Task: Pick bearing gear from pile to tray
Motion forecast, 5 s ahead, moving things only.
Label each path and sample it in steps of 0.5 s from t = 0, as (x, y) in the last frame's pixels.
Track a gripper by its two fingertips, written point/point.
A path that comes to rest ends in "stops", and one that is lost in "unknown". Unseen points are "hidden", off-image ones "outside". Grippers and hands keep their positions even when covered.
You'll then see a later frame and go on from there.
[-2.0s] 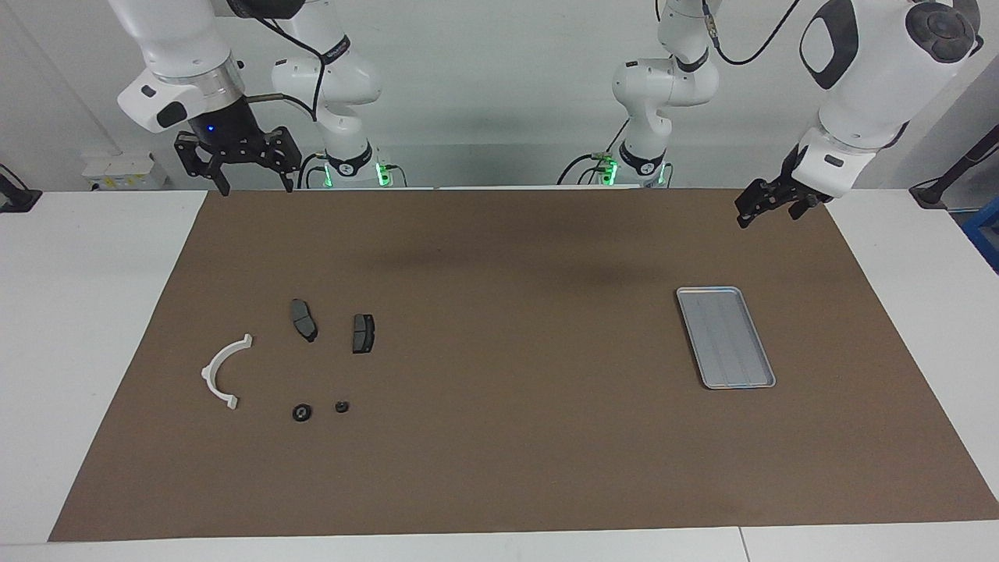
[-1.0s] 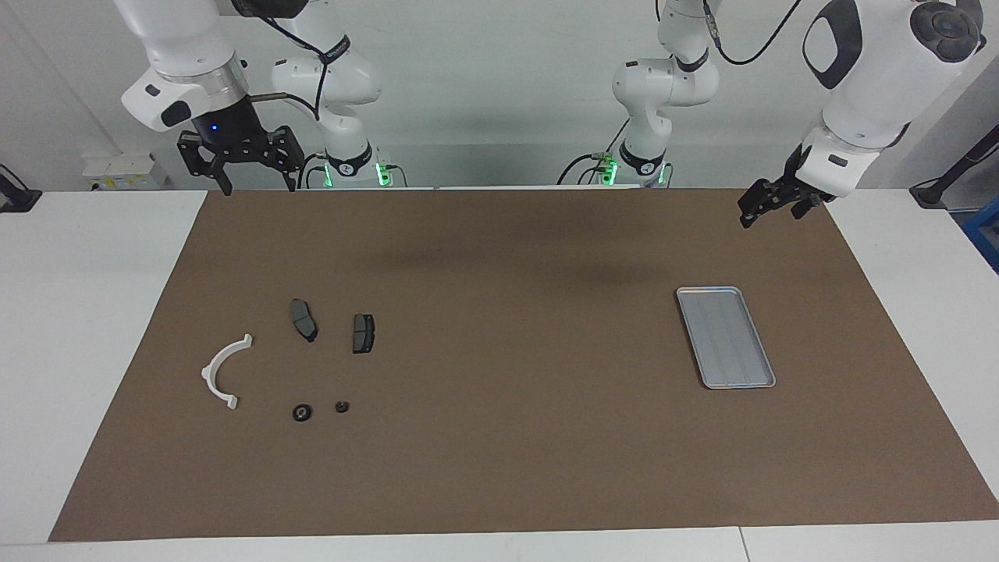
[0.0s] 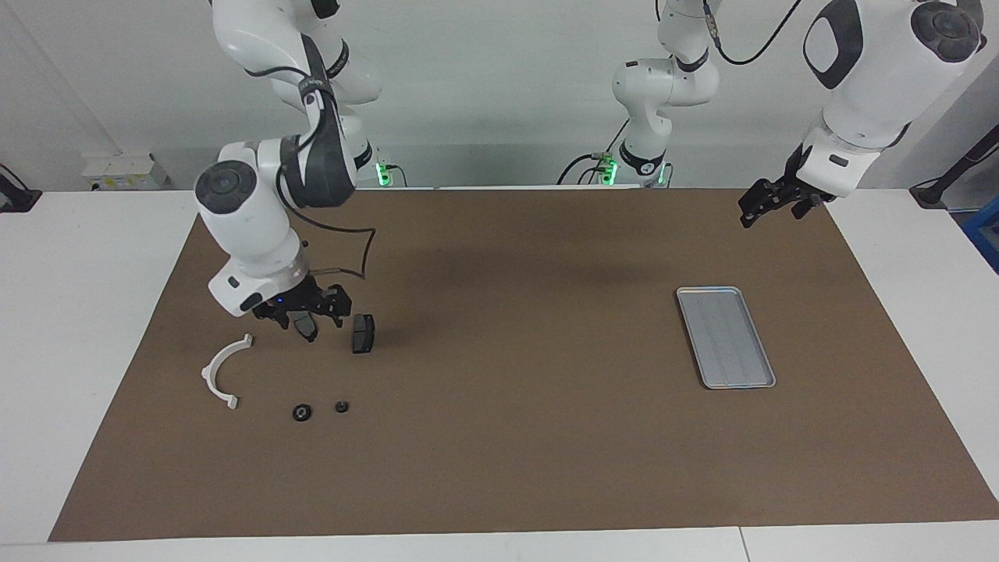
small black bearing gear: (342, 407) (342, 407) (342, 407) (342, 407) (342, 407) (345, 409) (343, 383) (398, 334) (511, 293) (564, 302) (563, 323)
robot's right gripper: (292, 330)/(341, 329) (311, 381)/(357, 385) (313, 399)/(359, 404) (316, 402)/(360, 410) (327, 406)/(352, 411) (337, 409)/(348, 412) (329, 395)/(340, 398) (386, 289)/(399, 292) (542, 247)/(553, 253) (560, 303)/(569, 308) (555, 322)/(564, 327)

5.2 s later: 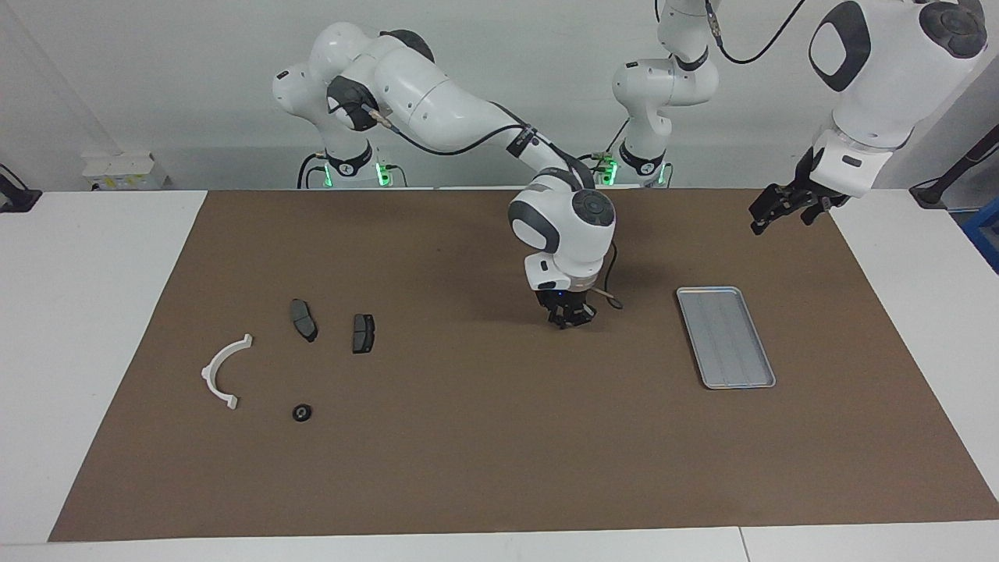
small black bearing gear: (562, 325) (557, 321) (556, 320) (556, 320) (556, 320) (556, 320) (564, 319) (654, 315) (718, 313) (715, 313) (709, 312)
large black bearing gear: (301, 412) (301, 412) (301, 412) (301, 412) (301, 412) (301, 412) (301, 412) (300, 410) (307, 394) (414, 338) (547, 310)
robot's left gripper: (760, 230)/(806, 219) (741, 242)/(787, 232) (603, 294)/(646, 283) (555, 326)/(591, 312) (540, 331)/(572, 317) (542, 327)/(564, 317) (559, 321)/(567, 317) (689, 306)/(699, 303) (716, 312)/(726, 311) stops
robot's right gripper: (552, 321)/(563, 327) (471, 320)/(509, 341) (306, 341)/(355, 355) (276, 395)/(321, 405) (285, 405)/(329, 413) (280, 405)/(322, 413) (289, 408)/(314, 413) (294, 409)/(310, 412) (303, 377)/(320, 380) (481, 282)/(498, 288) (549, 316)/(562, 323)

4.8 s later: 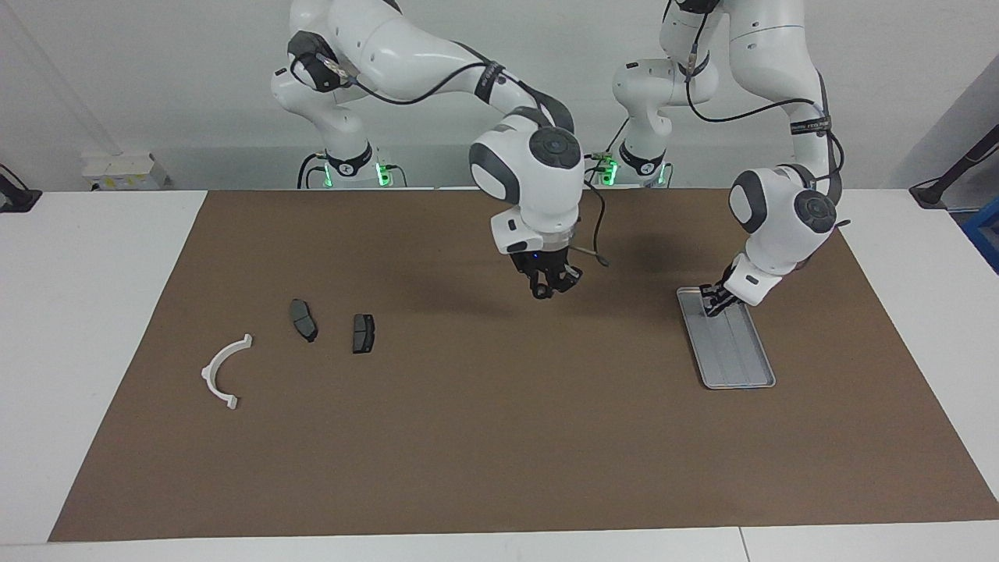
large black bearing gear: (542, 292) (552, 331) (551, 331) (551, 331) (551, 331) (551, 331) (550, 331) (616, 331) (727, 335) (734, 350) (729, 353)
robot's left gripper: (710, 310)/(720, 309) (707, 311)/(721, 310) (690, 312)/(729, 308) (609, 312)/(646, 301) (539, 337)/(574, 321) (543, 343)/(572, 329) (543, 340)/(561, 330) (585, 336)/(598, 329) (729, 339)/(744, 335) (732, 356)/(746, 352) (725, 356)/(740, 352)
robot's right gripper: (533, 286)/(548, 294) (546, 328)/(560, 335) (534, 324)/(558, 338) (479, 324)/(519, 347) (419, 331)/(464, 346) (313, 348)/(367, 347) (249, 316)/(306, 311) (209, 238)/(270, 235) (225, 215)/(283, 212) (220, 211)/(279, 208) (217, 197)/(277, 194)

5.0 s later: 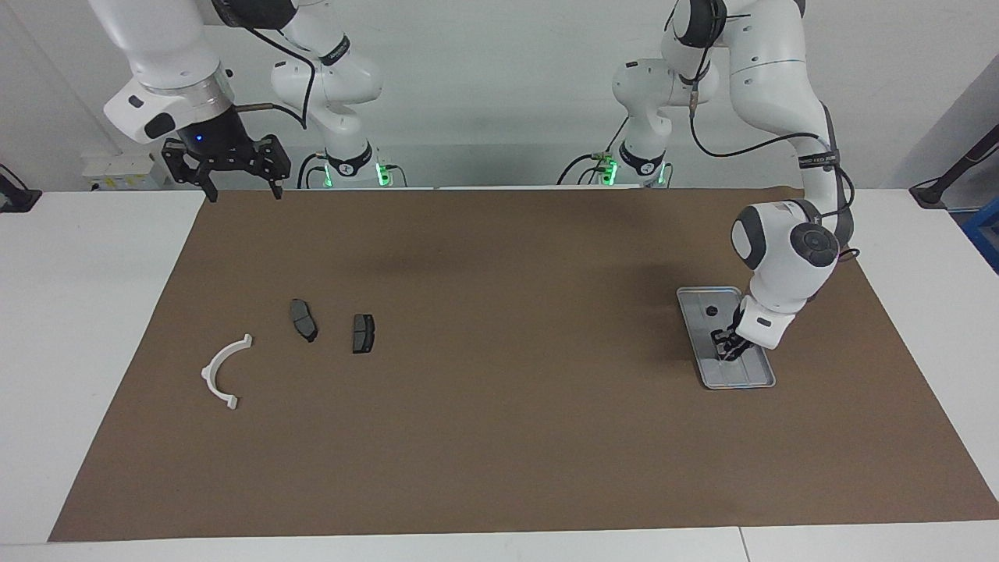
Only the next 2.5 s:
robot's left gripper: (725, 356)/(740, 352) (730, 334)/(770, 324) (751, 251)/(797, 241) (756, 241)/(800, 232) (749, 217)/(795, 210) (746, 209)/(794, 202)

